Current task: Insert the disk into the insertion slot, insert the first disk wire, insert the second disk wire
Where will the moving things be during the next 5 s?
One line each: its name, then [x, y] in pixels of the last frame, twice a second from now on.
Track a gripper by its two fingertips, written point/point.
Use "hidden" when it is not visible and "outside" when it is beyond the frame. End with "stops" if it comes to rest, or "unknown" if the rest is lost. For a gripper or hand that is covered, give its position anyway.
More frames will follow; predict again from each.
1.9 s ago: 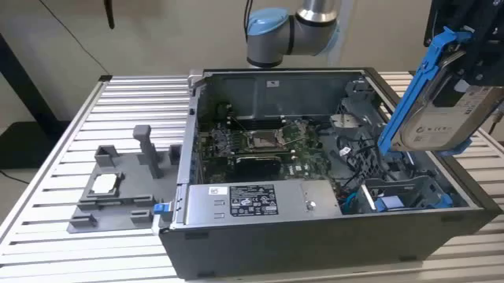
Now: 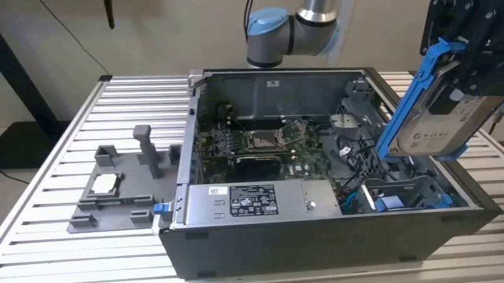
hard disk in blue caddy: [438, 107] [435, 113] [432, 120] [429, 126] [427, 132] [425, 137] [423, 142] [420, 148] [417, 154] [415, 159] [412, 164]
gripper: [426, 99]/[438, 111] [424, 106]/[435, 118] [421, 113]/[432, 125] [420, 119]/[430, 132] [418, 125]/[429, 138] [417, 131]/[427, 144] [414, 136]/[424, 149] [411, 141]/[421, 154] [408, 146]/[417, 159] [405, 151]/[414, 164] [403, 155]/[411, 168]

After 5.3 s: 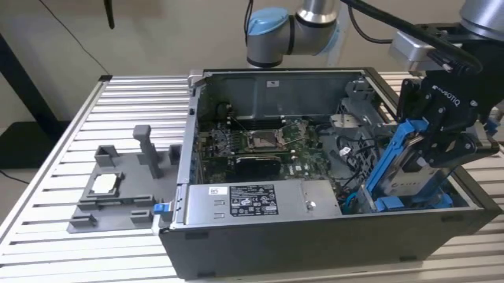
hard disk in blue caddy: [411, 167] [408, 173] [405, 180] [401, 186] [398, 193] [394, 200] [391, 205] stops
gripper: [401, 158]/[409, 171] [400, 159]/[409, 172] [400, 156]/[411, 173] [399, 153]/[410, 171] [397, 151]/[405, 164] [398, 149]/[406, 163] [397, 147]/[407, 165] [396, 143]/[406, 161] [398, 137]/[408, 156] [401, 133]/[411, 152] [406, 132]/[416, 151]

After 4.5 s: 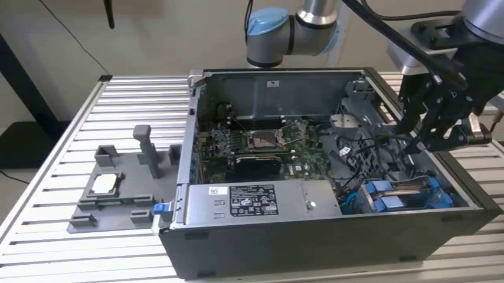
gripper: [401, 133]/[411, 152] [406, 132]/[416, 151] [415, 133]/[425, 152] [416, 133]/[426, 152] [417, 133]/[426, 152] [417, 137]/[424, 150] [417, 136]/[424, 150] [418, 142]/[420, 147] [419, 147]/[422, 152] [422, 153]/[425, 158] [422, 158]/[425, 163]

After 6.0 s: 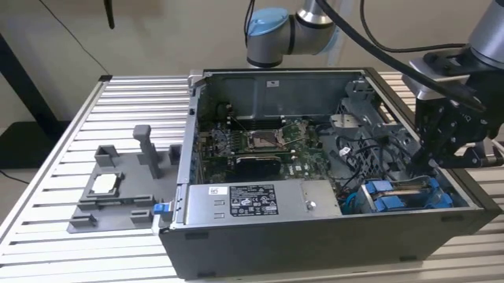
gripper: [419, 164]/[422, 169] [420, 168]/[423, 173] [417, 168]/[420, 173] [418, 171]/[422, 176] [420, 174]/[423, 178] [419, 175]/[422, 179] [417, 175]/[420, 180] [417, 177]/[420, 181] [420, 172]/[423, 177] [425, 164]/[428, 169] [425, 154]/[431, 163]

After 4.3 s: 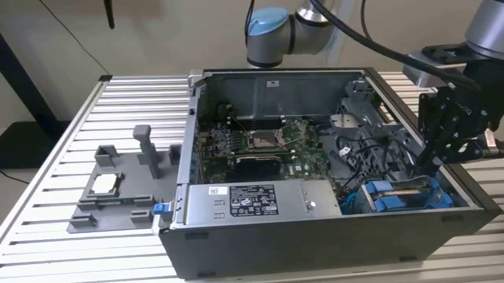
gripper: [424, 167]/[427, 171] [427, 158]/[432, 164] [422, 149]/[428, 158] [420, 145]/[425, 154] [423, 140]/[429, 149] [425, 139]/[431, 148] [427, 141]/[433, 151] [426, 146]/[432, 156] [423, 148]/[429, 157] stops

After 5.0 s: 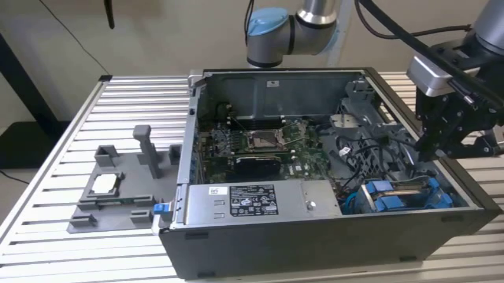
gripper: [421, 150]/[428, 159] [421, 152]/[427, 159] [429, 158]/[433, 163] [435, 163]/[439, 168] [435, 163]/[440, 168] [429, 164]/[433, 169] [424, 166]/[428, 171] [422, 168]/[426, 173] [420, 169]/[424, 174] [421, 171]/[425, 176] [419, 174]/[423, 179]

